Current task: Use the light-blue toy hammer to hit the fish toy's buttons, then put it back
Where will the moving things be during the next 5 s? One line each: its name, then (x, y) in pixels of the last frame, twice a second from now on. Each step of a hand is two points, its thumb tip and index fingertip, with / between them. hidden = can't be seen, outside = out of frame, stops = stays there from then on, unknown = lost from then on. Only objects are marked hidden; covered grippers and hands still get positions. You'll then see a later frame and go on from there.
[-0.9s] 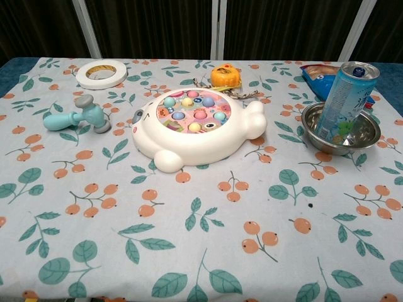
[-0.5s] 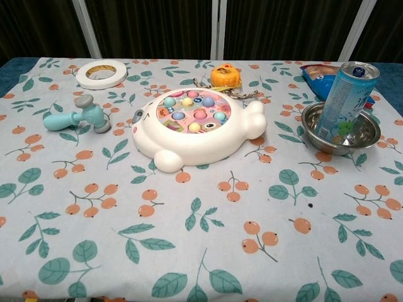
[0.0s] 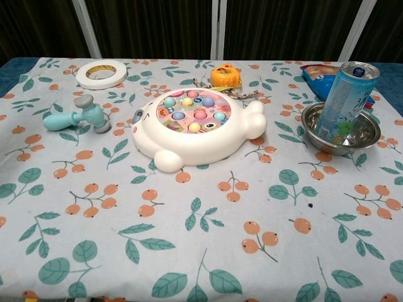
light-blue toy hammer: (80, 116) (80, 116) (80, 116) (80, 116) (80, 116) (80, 116) (79, 117) (78, 113) (92, 89) (119, 75) (140, 80)
five-fingered robot hand: outside (42, 114)/(59, 86) (64, 119)/(73, 105) (76, 122)/(79, 110) (80, 124)/(81, 111) (82, 121)/(80, 112) (82, 122)/(79, 113) (82, 117)/(78, 108) (94, 92)/(91, 83) (123, 79)/(121, 69) (144, 83)/(144, 74)

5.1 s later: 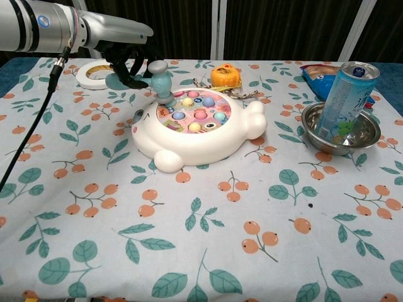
light-blue toy hammer: (144, 82) (147, 83) (155, 94) (160, 97) (167, 90) (178, 90) (183, 94) (144, 85) (97, 102) (87, 116) (89, 121)
five-fingered robot hand: (148, 85)/(148, 75) (151, 87)/(151, 77) (158, 97)/(159, 86) (163, 100)/(164, 88) (171, 94)/(173, 82) (182, 95)/(183, 83) (188, 99)/(188, 86) (149, 90)/(147, 78) (101, 106)/(98, 95) (90, 119)/(87, 109) (89, 117)/(91, 113)

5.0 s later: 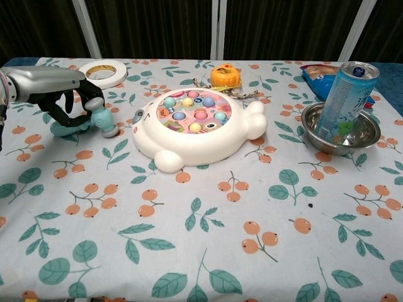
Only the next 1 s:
robot's left hand: (94, 117) (93, 117) (15, 41)

